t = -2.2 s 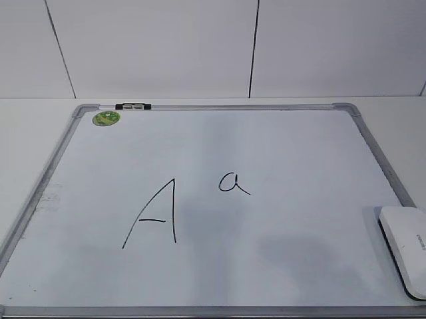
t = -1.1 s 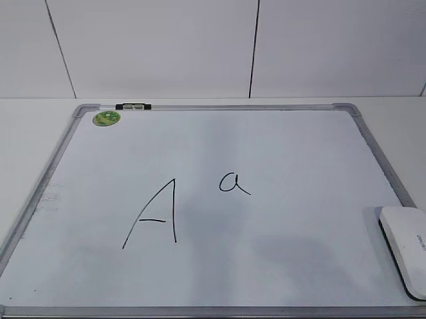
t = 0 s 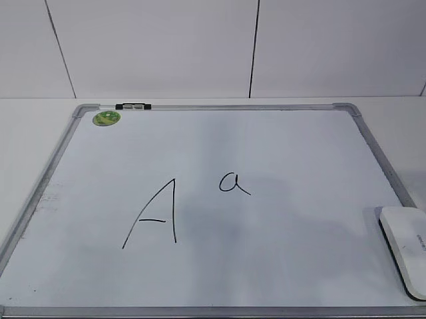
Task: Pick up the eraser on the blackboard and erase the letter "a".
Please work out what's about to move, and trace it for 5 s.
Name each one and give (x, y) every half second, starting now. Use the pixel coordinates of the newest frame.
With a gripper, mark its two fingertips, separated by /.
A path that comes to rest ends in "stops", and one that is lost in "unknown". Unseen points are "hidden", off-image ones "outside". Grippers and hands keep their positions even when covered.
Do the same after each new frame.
robot's right gripper: outside outside outside (422, 252)/outside (410, 248)/outside (404, 257)/outside (401, 256)/outside (395, 259)/outside (391, 261)/outside (394, 261)/outside (396, 261)/outside

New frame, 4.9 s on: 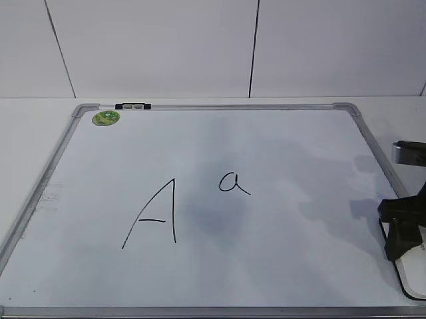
white board eraser: (415, 251) (420, 250) (412, 228) (389, 213) (363, 211) (339, 210) stops
robot's left gripper: outside outside outside outside outside outside outside outside (24, 150)/(39, 147) (38, 181)/(52, 178) (42, 191)/(56, 187)
robot's right gripper: (396, 261)/outside (399, 262)/outside (402, 241)/outside (355, 195)/(396, 194) (323, 202)/(361, 192) (316, 219)/(353, 205) stops

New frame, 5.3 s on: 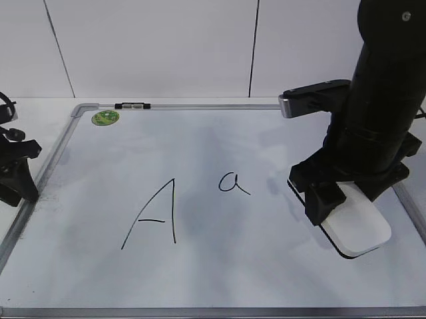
white board eraser: (339, 210) (339, 210) (339, 210) (339, 210) (320, 198) (295, 182) (275, 172) (268, 180) (261, 186) (253, 189) (242, 193)
robot's left gripper: (42, 193)/(57, 190) (43, 194)/(57, 191) (45, 193)/(56, 191) (48, 193)/(56, 190) (52, 191)/(54, 190) stops
robot's right gripper: (317, 219)/(354, 205) (317, 219)/(354, 205) (317, 219)/(354, 205) (317, 219)/(354, 205) (320, 219)/(356, 204) (297, 208)/(330, 194) (255, 175)/(285, 164) (246, 188)/(274, 177) (244, 191)/(272, 180) (235, 193)/(263, 184) (225, 197)/(253, 188)

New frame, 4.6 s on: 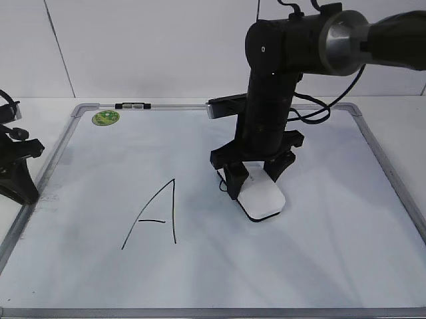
white board eraser: (251, 189) (240, 193) (238, 193) (248, 188) (256, 185) (243, 192) (226, 202) (216, 209) (216, 212) (236, 169) (283, 118)
robot's right gripper: (234, 194)/(262, 184) (223, 198)/(251, 189) (219, 202)/(248, 191) (238, 192)/(266, 183) (245, 188)/(273, 181) (226, 200)/(253, 188) (206, 213)/(234, 198) (197, 220)/(225, 203) (193, 219)/(222, 203) (213, 180)/(242, 163) (260, 106)/(294, 90)

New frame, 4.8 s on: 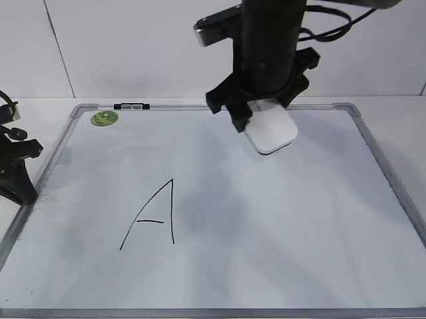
white board eraser: (264, 120) (324, 113) (383, 106) (399, 123) (390, 154) (393, 177) (390, 186) (385, 190) stops
robot's left gripper: (52, 192)/(54, 191) (52, 191)/(54, 191) (52, 191)/(54, 191) (52, 191)/(54, 191) (52, 191)/(54, 191) (52, 191)/(54, 191) (52, 191)/(54, 191) (52, 191)/(54, 191) (52, 191)/(54, 191) (52, 191)/(55, 191) (48, 183)/(69, 177)
robot's right gripper: (241, 128)/(272, 112) (315, 64)/(354, 51) (373, 79)/(415, 71) (390, 124)/outside (370, 161)/(407, 157) (377, 183)/(413, 182) (370, 194)/(405, 195) (368, 196)/(403, 197) (366, 195)/(402, 197) (360, 192)/(404, 193) (357, 165)/(400, 166)

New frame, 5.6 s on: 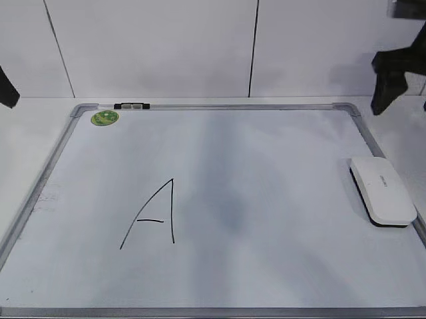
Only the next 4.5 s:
robot's left gripper: (22, 104)/(47, 96) outside outside stops
robot's right gripper: (376, 118)/(423, 119) outside outside outside outside stops

